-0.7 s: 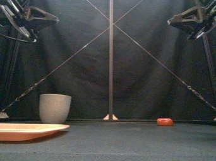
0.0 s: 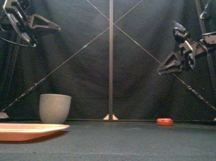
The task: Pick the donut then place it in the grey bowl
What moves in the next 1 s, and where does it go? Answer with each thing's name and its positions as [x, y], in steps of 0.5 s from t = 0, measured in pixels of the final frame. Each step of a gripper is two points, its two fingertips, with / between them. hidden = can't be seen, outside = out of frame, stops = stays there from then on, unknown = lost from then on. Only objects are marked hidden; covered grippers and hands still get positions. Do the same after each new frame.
left gripper: [60, 29]/[59, 31] [60, 29]/[59, 32] [60, 33]/[59, 35]
right gripper: [160, 74]/[158, 71] [165, 97]/[158, 91] [171, 114]/[160, 110]

